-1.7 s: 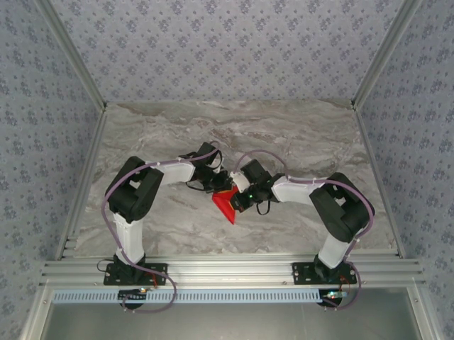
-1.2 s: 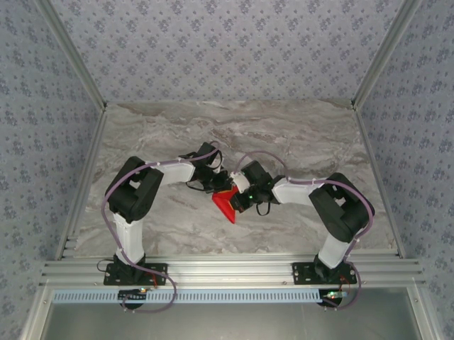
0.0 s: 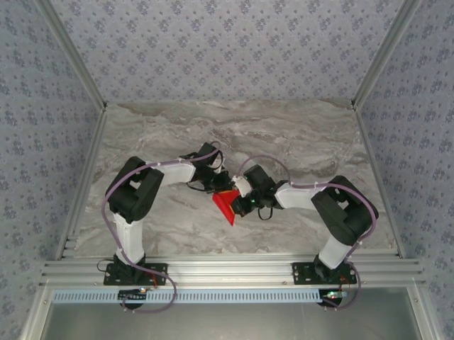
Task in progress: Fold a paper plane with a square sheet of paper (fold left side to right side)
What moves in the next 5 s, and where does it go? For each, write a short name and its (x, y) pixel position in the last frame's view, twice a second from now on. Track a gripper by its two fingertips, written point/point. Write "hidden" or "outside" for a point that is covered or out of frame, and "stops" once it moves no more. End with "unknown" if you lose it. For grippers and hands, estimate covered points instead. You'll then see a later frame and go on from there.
robot's left gripper: (230, 191)/(231, 190) (230, 191)/(231, 190) (230, 191)/(231, 190) (230, 190)/(232, 190) (230, 190)/(232, 190) (225, 179)/(228, 178) (218, 192)/(220, 191) (224, 198)/(226, 198) (222, 202)/(224, 201) (219, 200)/(223, 198) (225, 186)/(229, 185)

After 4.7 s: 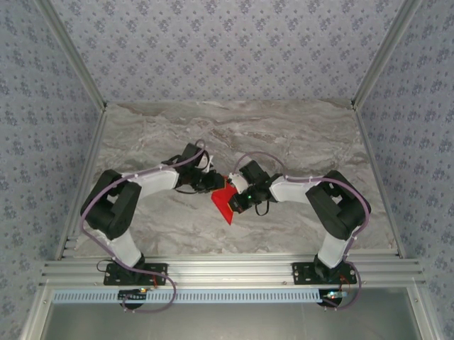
robot's left gripper: (221, 188)/(225, 187) (225, 187)/(228, 186) (225, 187)/(228, 186) (225, 187)/(228, 186) (225, 187)/(228, 186) (225, 187)/(228, 186) (226, 187)/(228, 187) (226, 187)/(228, 187) (226, 187)/(228, 187) (225, 187)/(228, 186) (216, 175)/(219, 174)

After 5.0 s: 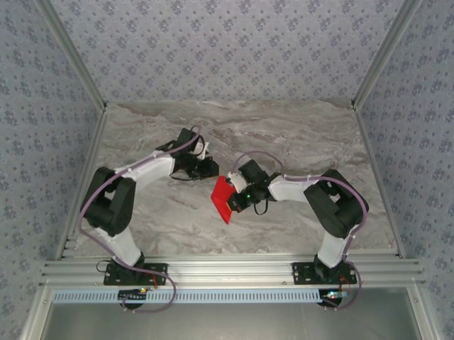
robot's left gripper: (216, 175)/(219, 175) (223, 203)/(225, 203) (223, 206)/(225, 205) stops
robot's right gripper: (229, 207)/(229, 207) (229, 207)/(229, 207) (229, 207)/(229, 207) (229, 207)/(229, 206) (230, 198)/(236, 196) (218, 217)/(221, 216) (216, 221)/(220, 220) (215, 224)/(219, 224) (214, 227)/(217, 226) (221, 218)/(221, 217) (223, 225)/(223, 225)

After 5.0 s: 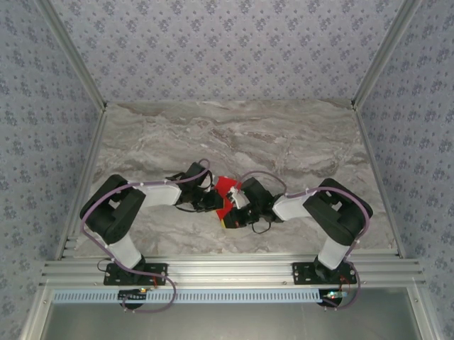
robot's left gripper: (220, 207)/(222, 207) (217, 204)/(220, 203) (218, 213)/(220, 212) (222, 214)/(223, 213) (220, 212)/(221, 212) (213, 203)/(214, 203) (208, 194)/(210, 193) (195, 185)/(200, 183) (205, 197)/(212, 193) (211, 202)/(220, 198) (220, 197)/(225, 194)
robot's right gripper: (223, 225)/(223, 225) (223, 225)/(223, 225) (223, 225)/(223, 225) (223, 225)/(223, 225) (223, 225)/(223, 225) (223, 225)/(223, 225) (225, 223)/(225, 223) (233, 226)/(233, 226) (238, 212)/(244, 211) (237, 208)/(243, 207) (241, 203)/(251, 199)

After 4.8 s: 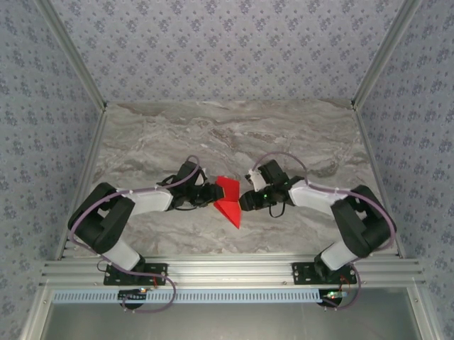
robot's left gripper: (218, 199)/(224, 196) (222, 195)/(228, 191) (223, 194)/(228, 190) (223, 193)/(229, 188) (216, 188)/(225, 181) (216, 196)/(222, 192) (220, 203)/(226, 199) (223, 202)/(229, 199) stops
robot's right gripper: (240, 206)/(248, 204) (232, 222)/(241, 215) (229, 220)/(239, 213) (230, 216)/(235, 213) (233, 216)/(233, 216) (232, 217)/(233, 217) (234, 216)/(234, 216) (233, 217)/(234, 217) (232, 214)/(236, 214) (237, 203)/(242, 203) (233, 200)/(237, 201)

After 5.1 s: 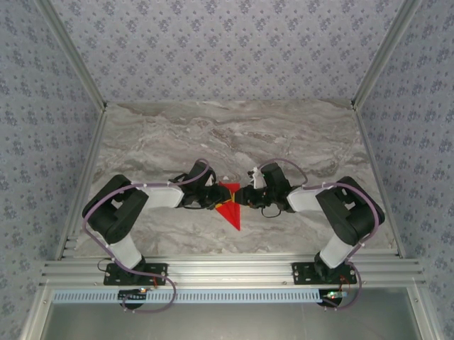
robot's left gripper: (224, 202)/(230, 199) (224, 202)/(230, 199) (224, 202)/(230, 199) (224, 202)/(230, 198) (231, 192)/(233, 190) (231, 196)/(233, 194) stops
robot's right gripper: (232, 200)/(236, 201) (234, 201)/(234, 201) (237, 201)/(237, 201) (237, 202)/(237, 202) (237, 202)/(237, 202) (237, 202)/(237, 202) (237, 201)/(240, 201) (228, 208)/(231, 208) (229, 218)/(232, 217) (229, 221)/(232, 220) (230, 222)/(232, 222)

